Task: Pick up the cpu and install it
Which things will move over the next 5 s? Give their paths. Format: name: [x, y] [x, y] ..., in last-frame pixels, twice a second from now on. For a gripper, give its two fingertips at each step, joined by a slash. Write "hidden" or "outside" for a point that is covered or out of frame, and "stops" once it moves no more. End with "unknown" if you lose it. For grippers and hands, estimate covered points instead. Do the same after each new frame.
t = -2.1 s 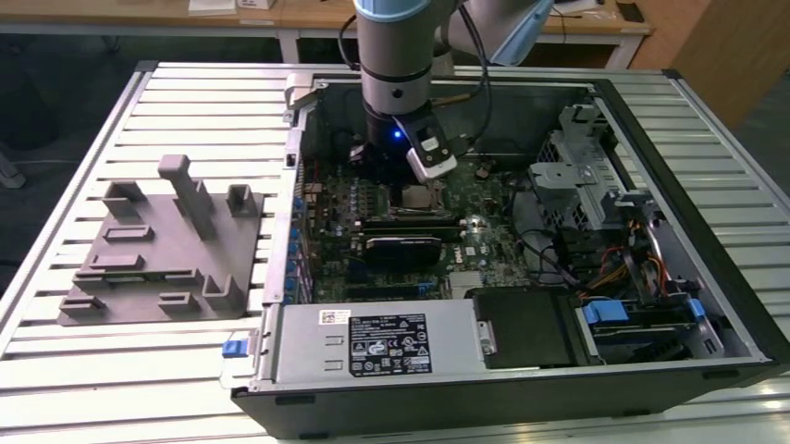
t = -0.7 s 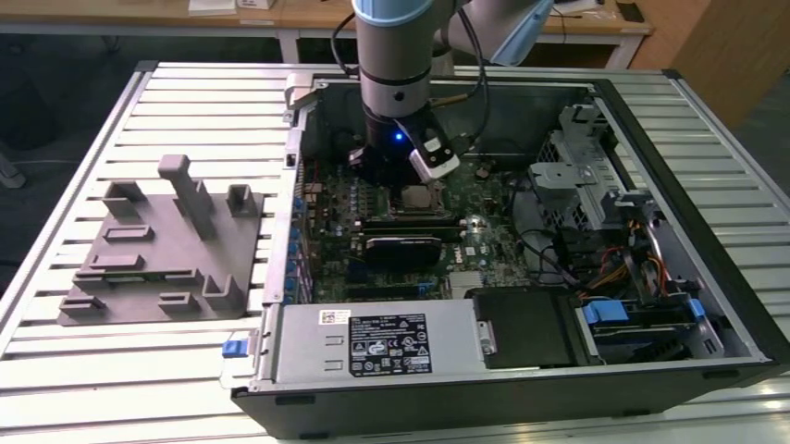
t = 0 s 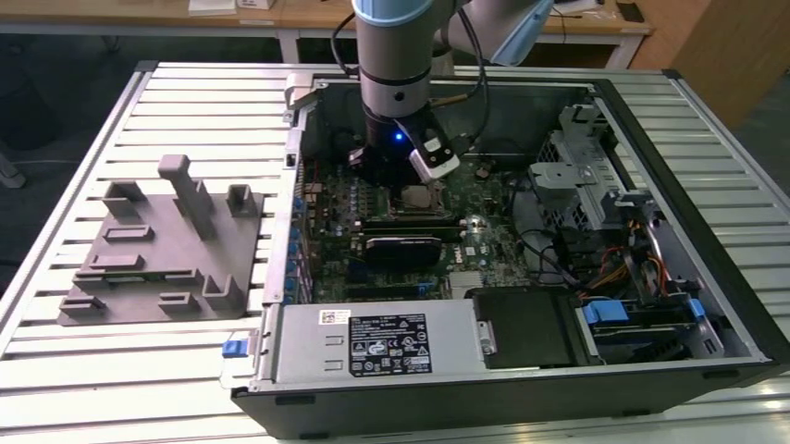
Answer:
gripper: [397, 208]/[396, 208] [397, 208]/[396, 208] [397, 207]/[396, 207] [397, 204]/[397, 204] [397, 201]/[397, 201] [398, 198]/[397, 199] [398, 198]/[398, 198] [407, 198]/[406, 198] [416, 197]/[416, 197] stops

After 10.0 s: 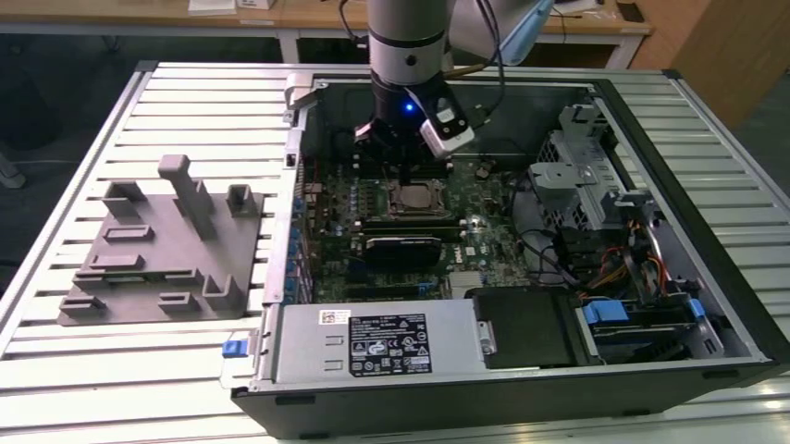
gripper: [404, 191]/[404, 191] [403, 191]/[403, 191] [402, 191]/[402, 191] [400, 192]/[400, 192] [398, 192]/[397, 192] [396, 192]/[396, 192] [393, 192]/[393, 192] [390, 193]/[390, 193] [387, 193]/[387, 193] [383, 193]/[383, 193] [380, 194]/[380, 194]

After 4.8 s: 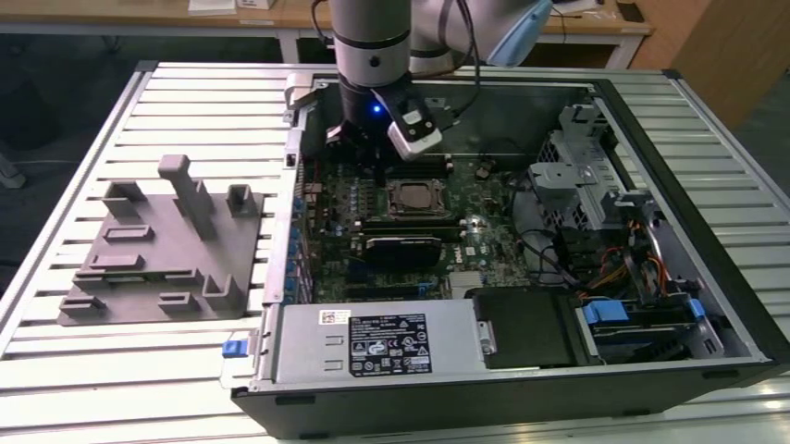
gripper: [381, 193]/[381, 193] [378, 194]/[378, 194] [377, 193]/[376, 193] [375, 190]/[375, 190] [375, 185]/[374, 185] [374, 181]/[373, 181] [373, 176]/[373, 176] [373, 174]/[373, 174] [373, 171]/[372, 171] stops

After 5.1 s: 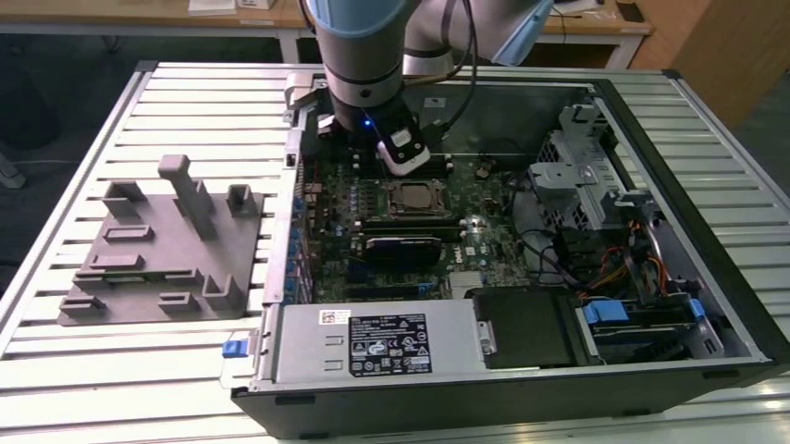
metal CPU socket lever: [380, 168] [383, 167] [389, 166] [395, 167] [402, 169] [409, 171] stops
gripper: [372, 166]/[372, 166] [375, 166]/[375, 166] [385, 166]/[385, 166] [396, 166]/[396, 166] [404, 166]/[404, 166] [404, 166]/[404, 166] [405, 166]/[405, 166] [406, 167]/[405, 167] [407, 168]/[407, 168] stops

